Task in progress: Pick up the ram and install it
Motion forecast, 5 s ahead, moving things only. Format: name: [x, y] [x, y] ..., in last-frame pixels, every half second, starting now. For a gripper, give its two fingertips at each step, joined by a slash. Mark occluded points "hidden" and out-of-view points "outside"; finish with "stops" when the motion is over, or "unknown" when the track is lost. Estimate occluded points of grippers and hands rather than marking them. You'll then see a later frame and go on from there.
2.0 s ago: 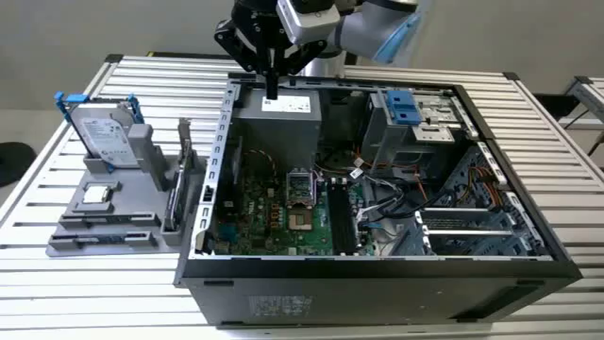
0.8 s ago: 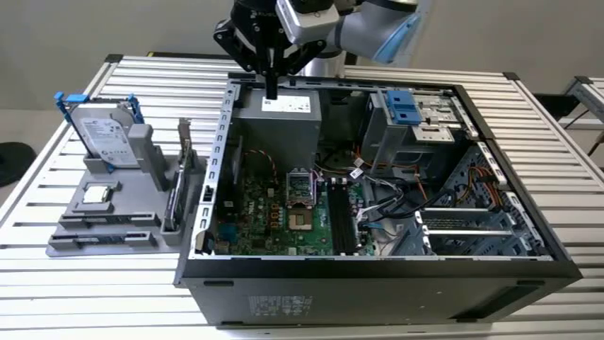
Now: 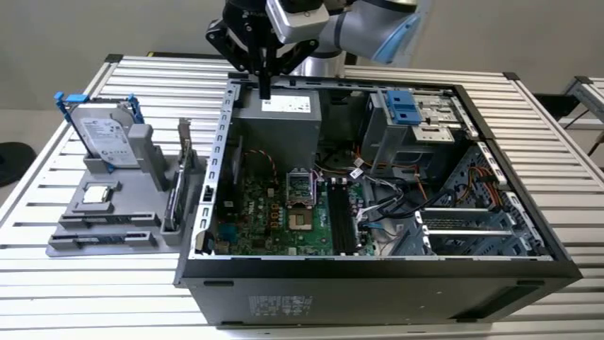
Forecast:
gripper: [266, 95]/[266, 95] [262, 95]/[262, 95] [258, 95]/[258, 95] [253, 95]/[253, 95] [249, 95]/[249, 95] [244, 95]/[244, 95] [239, 95]/[239, 95] [235, 94]/[235, 94] [230, 94]/[230, 94] [225, 94]/[225, 94] [220, 94]/[220, 94]

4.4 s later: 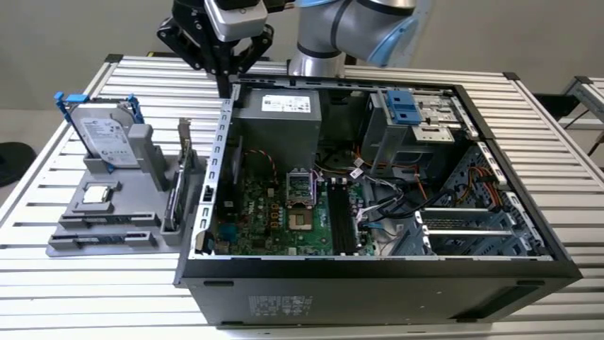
gripper: [226, 94]/[226, 94] [221, 94]/[221, 94] [216, 94]/[216, 94] [212, 94]/[212, 94] [208, 94]/[208, 94] [202, 94]/[202, 94] [196, 94]/[196, 94] [189, 93]/[189, 93] [183, 93]/[183, 93] [177, 93]/[177, 93] [171, 93]/[171, 93]

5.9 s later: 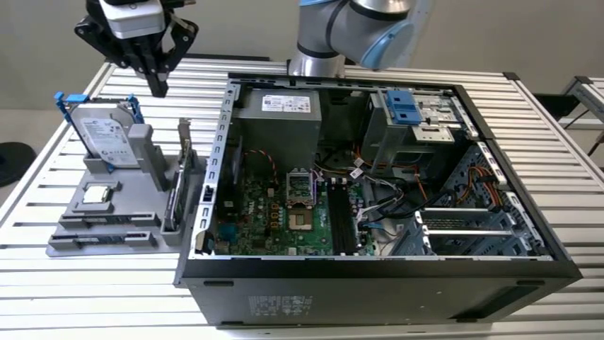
gripper: [160, 93]/[160, 93] [154, 93]/[154, 93] [148, 93]/[148, 93] [142, 92]/[142, 92] [136, 92]/[136, 92] [129, 92]/[129, 92] [124, 92]/[124, 92] [120, 92]/[120, 92] [115, 92]/[115, 92] [111, 92]/[111, 92] [107, 92]/[107, 92]

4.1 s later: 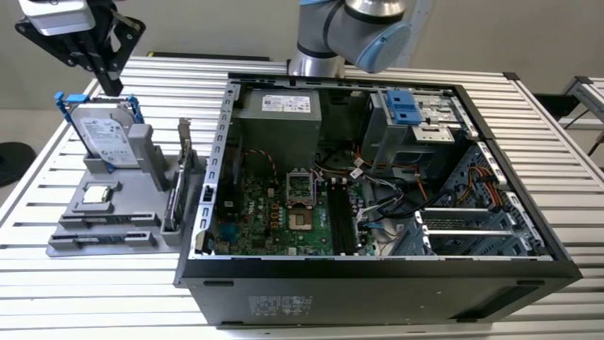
gripper: [114, 92]/[114, 92] [110, 92]/[110, 92] [106, 92]/[106, 92] [101, 91]/[101, 91] [95, 91]/[95, 91] [88, 91]/[88, 91] [83, 91]/[83, 91] [80, 91]/[80, 91] [76, 91]/[76, 91] [72, 91]/[72, 91] [67, 90]/[67, 90]

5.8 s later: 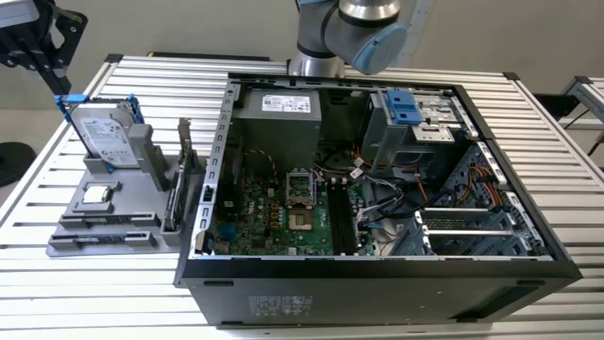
gripper: [63, 90]/[63, 90] [63, 91]/[63, 91] [62, 92]/[62, 92] [61, 93]/[61, 93] [60, 94]/[60, 94] [60, 95]/[60, 95] [58, 97]/[58, 97] [57, 99]/[57, 99] [55, 101]/[55, 101] stops

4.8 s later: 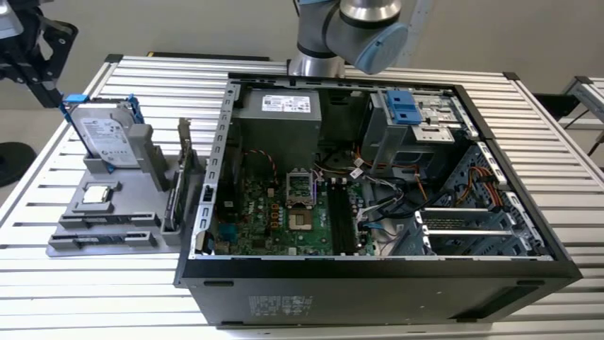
gripper: [53, 104]/[53, 104] [52, 106]/[52, 106] [50, 108]/[50, 108] [47, 112]/[47, 112] [45, 116]/[45, 116] [42, 119]/[42, 119] [41, 122]/[41, 122] [39, 125]/[39, 125] [38, 127]/[38, 127] [36, 130]/[36, 130] [35, 133]/[35, 133]

